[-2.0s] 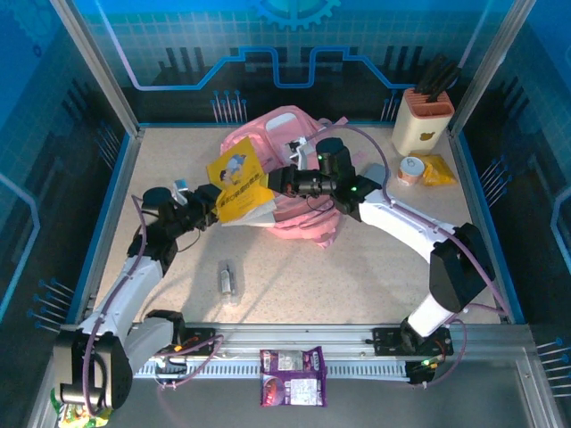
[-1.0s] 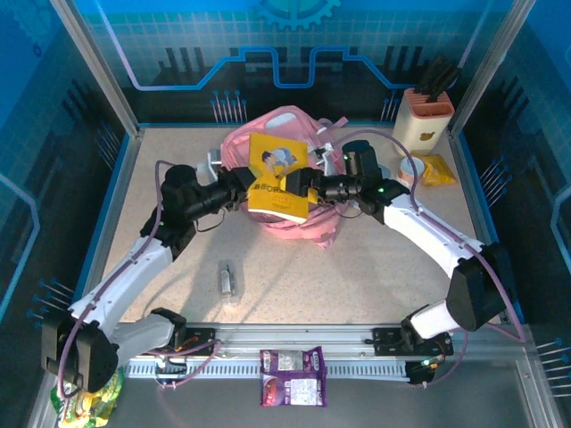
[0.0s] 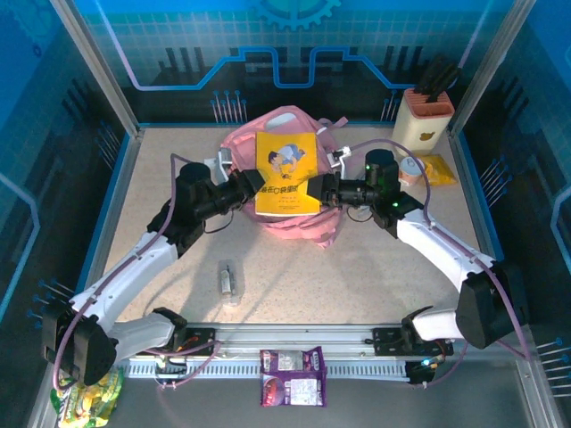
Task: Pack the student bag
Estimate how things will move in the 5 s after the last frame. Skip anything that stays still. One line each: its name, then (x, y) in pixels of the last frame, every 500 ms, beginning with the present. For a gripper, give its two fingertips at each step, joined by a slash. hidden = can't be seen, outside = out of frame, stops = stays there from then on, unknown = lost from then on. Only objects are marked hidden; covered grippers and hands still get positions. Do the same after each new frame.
yellow book: (287, 174) (316, 177) (363, 196) (365, 197) (368, 198) (349, 200) (318, 201) (293, 196) (286, 190) (284, 188) (283, 182)
pink backpack: (285, 173) (285, 173) (285, 173) (284, 173) (284, 173) (284, 176) (286, 181) (286, 185) stops
robot's left gripper: (266, 178)/(267, 176) (259, 188)/(272, 183) (285, 191)/(304, 200) (300, 185)/(317, 200) (305, 193)/(307, 195) (294, 170)/(295, 171) (287, 163)/(288, 164) (285, 160)/(286, 161) (282, 163)/(283, 164) stops
robot's right gripper: (299, 189)/(301, 192) (325, 192)/(327, 193) (368, 209)/(370, 211) (374, 211)/(376, 212) (374, 211)/(376, 212) (374, 215)/(376, 217) (326, 219)/(328, 221) (299, 202)/(301, 204) (301, 203)/(316, 207) (300, 227)/(305, 227) (296, 209)/(302, 209)

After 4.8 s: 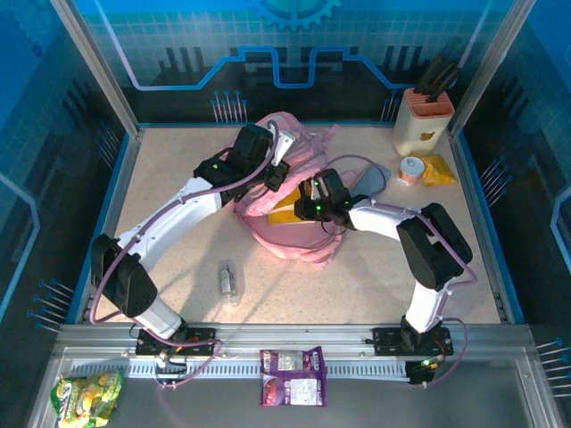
pink backpack: (285, 185) (285, 188) (283, 191) (282, 191) (281, 192) (281, 192) (282, 192) (268, 186) (250, 180) (255, 180) (260, 180)
robot's left gripper: (283, 165)/(284, 166) (287, 168)/(288, 169) (294, 194)/(300, 196) (245, 203)/(263, 200) (231, 217)/(245, 205) (230, 222)/(242, 210) (224, 223)/(232, 213) (230, 212)/(230, 212) (226, 220)/(226, 220) (251, 225)/(251, 225) (254, 225)/(254, 225)
robot's right gripper: (296, 210)/(301, 210) (310, 216)/(319, 216) (325, 215)/(337, 215) (309, 228)/(322, 227) (296, 242)/(310, 241) (298, 241)/(312, 241) (300, 245)/(315, 244) (296, 241)/(311, 240) (286, 203)/(303, 201) (295, 211)/(314, 206) (271, 243)/(283, 238)

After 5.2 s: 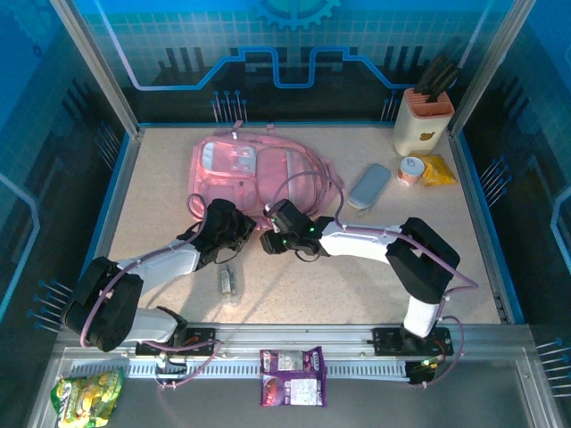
pink backpack: (260, 180) (260, 178) (260, 177) (262, 178) (266, 179) (269, 179) (269, 179) (267, 180) (259, 179) (250, 179) (247, 178)
robot's left gripper: (254, 224)/(254, 224) (255, 222)/(255, 222) (254, 221)/(254, 221) (234, 216)/(234, 216) (218, 196)/(220, 193) (226, 232)/(234, 217) (256, 247)/(260, 238) (252, 236)/(252, 236) (226, 228)/(226, 227) (204, 207)/(204, 205) (210, 214)/(219, 199)
robot's right gripper: (266, 242)/(277, 237) (262, 235)/(273, 230) (273, 229)/(274, 229) (307, 231)/(307, 231) (282, 246)/(283, 245) (274, 251)/(274, 251) (273, 251)/(274, 251) (276, 248)/(276, 247) (305, 230)/(305, 230) (293, 234)/(294, 234) (279, 228)/(283, 226)

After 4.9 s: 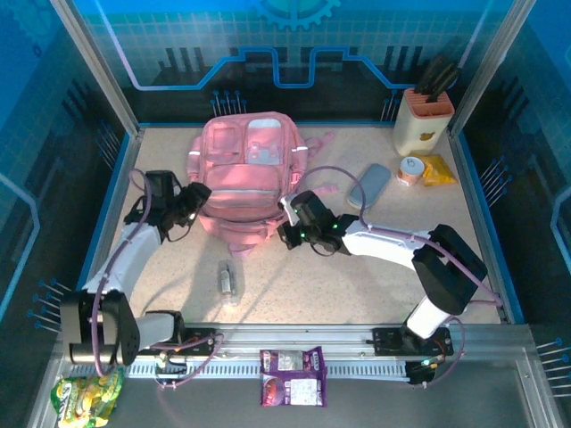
robot's left gripper: (200, 208)/(209, 194) (237, 228)/(246, 210) (226, 233)/(234, 216) (219, 236)/(227, 218) (222, 238)/(229, 220) (231, 235)/(237, 220) (240, 231)/(242, 225) (239, 228)/(239, 228) stops
robot's right gripper: (280, 232)/(283, 231) (268, 215)/(283, 206) (250, 221)/(262, 196) (250, 208)/(254, 193) (250, 195)/(250, 195) (250, 192)/(251, 192) (252, 193)/(252, 193) (249, 199)/(260, 186) (273, 248)/(284, 238) (264, 239)/(275, 233) (262, 236)/(268, 232)

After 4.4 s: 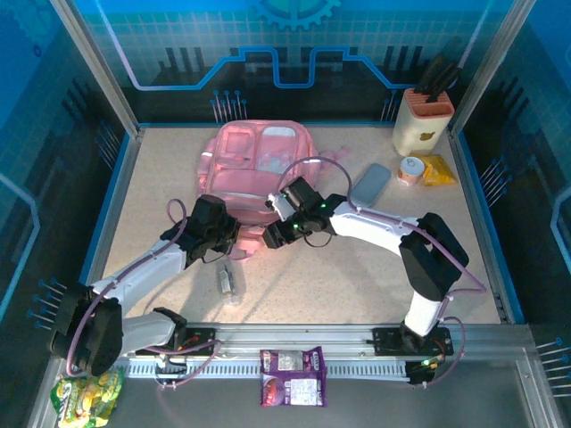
robot's left gripper: (238, 228)/(238, 228) (238, 228)/(238, 228) (238, 228)/(238, 228) (225, 224)/(226, 223) (209, 220)/(209, 220) (197, 213)/(202, 204) (240, 224)/(248, 213) (270, 241)/(277, 233) (239, 229)/(244, 223) (211, 210)/(223, 202) (259, 214)/(273, 210)
robot's right gripper: (267, 242)/(278, 236) (261, 236)/(269, 232) (264, 233)/(265, 233) (287, 227)/(287, 227) (307, 207)/(308, 207) (293, 206)/(305, 201) (280, 186)/(295, 187) (283, 183)/(285, 183) (287, 192)/(287, 192) (275, 200)/(276, 200) (277, 196)/(277, 196)

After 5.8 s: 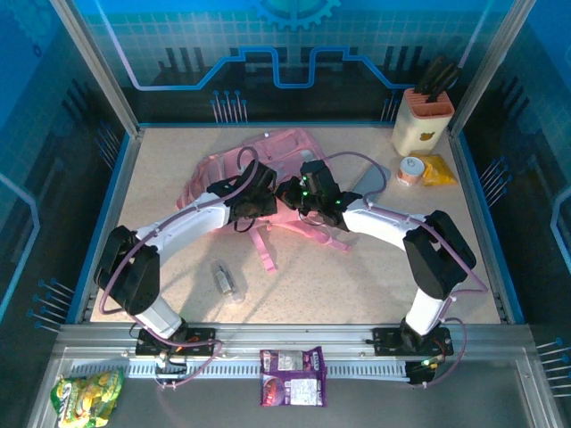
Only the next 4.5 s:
robot's left gripper: (261, 206)/(269, 204) (260, 204)/(261, 203) (242, 209)/(251, 208) (245, 212)/(254, 211) (248, 212)/(248, 212) (254, 215)/(254, 215) (253, 224)/(261, 223) (257, 221)/(257, 221) (255, 217)/(255, 217) (238, 224)/(238, 224)
robot's right gripper: (277, 192)/(277, 193) (278, 192)/(278, 192) (285, 183)/(285, 184) (278, 192)/(279, 193) (276, 200)/(285, 205) (298, 175)/(302, 178) (299, 182)/(305, 185) (271, 199)/(282, 204) (268, 199)/(274, 203) (287, 185)/(287, 186)

